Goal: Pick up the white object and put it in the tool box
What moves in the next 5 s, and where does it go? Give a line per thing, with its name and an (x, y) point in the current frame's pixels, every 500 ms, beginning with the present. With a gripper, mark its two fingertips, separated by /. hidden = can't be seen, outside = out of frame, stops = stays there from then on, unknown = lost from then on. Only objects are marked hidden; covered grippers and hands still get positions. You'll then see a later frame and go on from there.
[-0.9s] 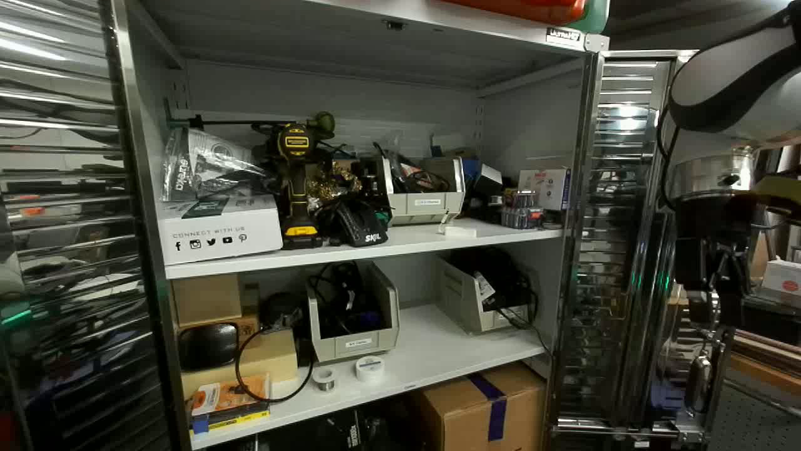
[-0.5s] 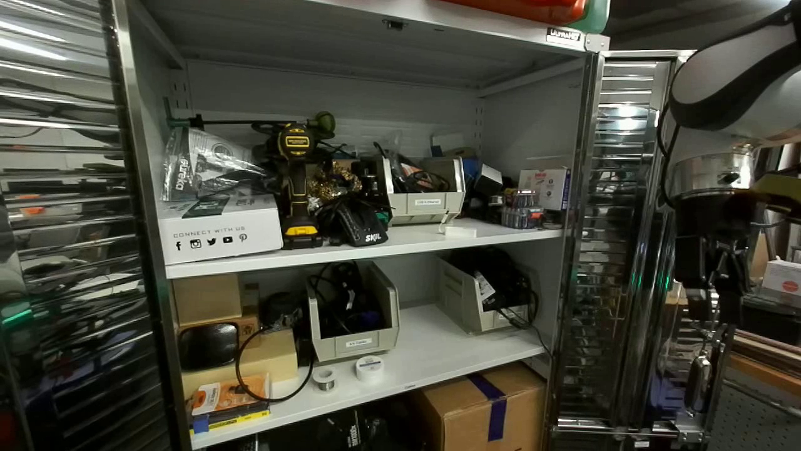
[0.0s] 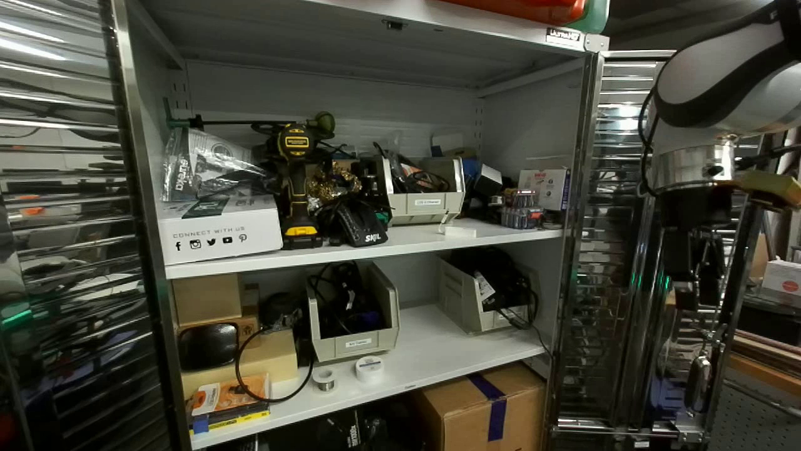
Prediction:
gripper: (711, 308)/(690, 313) (614, 246)/(607, 260) (537, 212)/(536, 228) (499, 218)/(507, 228) (484, 224)/(493, 231) (469, 230)/(478, 237) (464, 233)/(470, 240) (463, 235)/(466, 238) (468, 230)/(468, 233) (479, 238)/(478, 241) (467, 241)/(461, 244)

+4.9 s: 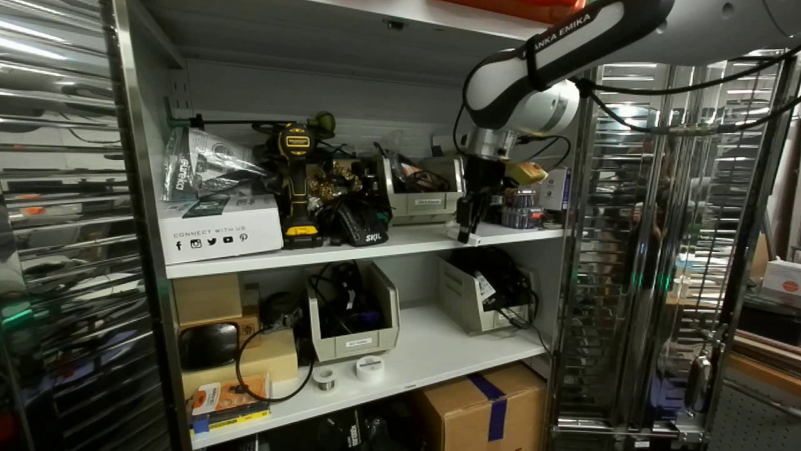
small white plastic adapter: (463, 234) (461, 232) (462, 195) (452, 158) (437, 144) (422, 140) (413, 156) hidden hidden hidden hidden
gripper: (468, 240)/(463, 243) (464, 239)/(456, 240) (465, 199)/(455, 197) (457, 164)/(447, 162) (447, 145)/(438, 143) (427, 142)/(414, 140) (437, 142)/(407, 139) (438, 166)/(406, 164) (479, 193)/(446, 194) (548, 230)/(512, 233) (704, 250)/(668, 250)

